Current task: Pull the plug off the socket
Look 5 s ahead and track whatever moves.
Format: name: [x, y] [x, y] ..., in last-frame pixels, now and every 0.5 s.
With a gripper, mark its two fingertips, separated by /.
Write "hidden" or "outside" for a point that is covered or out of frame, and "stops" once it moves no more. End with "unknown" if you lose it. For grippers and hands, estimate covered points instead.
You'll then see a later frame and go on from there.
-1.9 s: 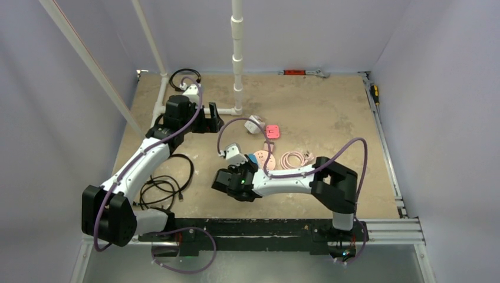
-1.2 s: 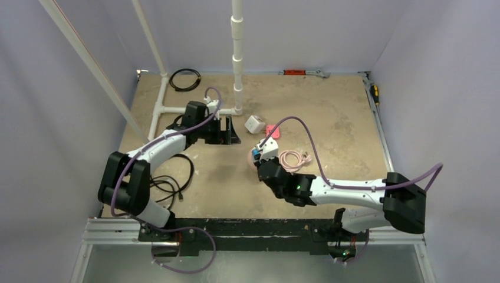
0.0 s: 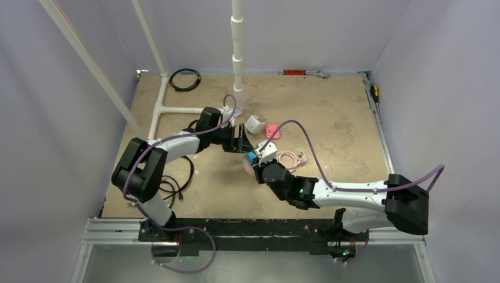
robot's left gripper: [246, 152]/[255, 152] [250, 155]/[254, 154] [250, 154]/[254, 154] [249, 151]/[253, 151] [248, 151]/[252, 151] [249, 153]/[253, 153] [249, 154]/[253, 154] [249, 154]/[253, 154] [249, 157]/[255, 156] [250, 163]/[257, 162] [254, 163]/[258, 163]

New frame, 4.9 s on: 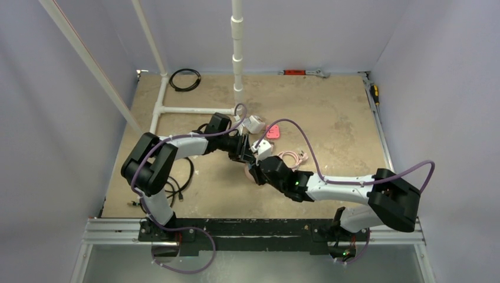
blue plug: [252, 165] [253, 165] [257, 163] [264, 159] [269, 153] [271, 137] [268, 140] [255, 144] [250, 145] stops
round pink socket with cord: [257, 170] [257, 170] [257, 167] [257, 167] [256, 170] [251, 182] [255, 190] stops
robot's left gripper: [254, 163]/[258, 163] [254, 163]/[257, 163] [255, 160]/[258, 161] [253, 161]/[257, 161] [252, 162]/[255, 163] [246, 178]/[250, 178] [249, 185]/[253, 186] [239, 181]/[251, 185] [228, 161]/[244, 168] [186, 131]/[209, 131] [168, 120]/[194, 121]
robot's right gripper: [251, 169]/[253, 167] [252, 168]/[254, 167] [255, 165]/[258, 164] [260, 161]/[263, 160] [267, 152]/[270, 151] [266, 134]/[269, 133] [265, 135]/[268, 135] [261, 136]/[272, 135] [263, 129]/[281, 128] [295, 118]/[317, 121] [318, 117]/[343, 117]

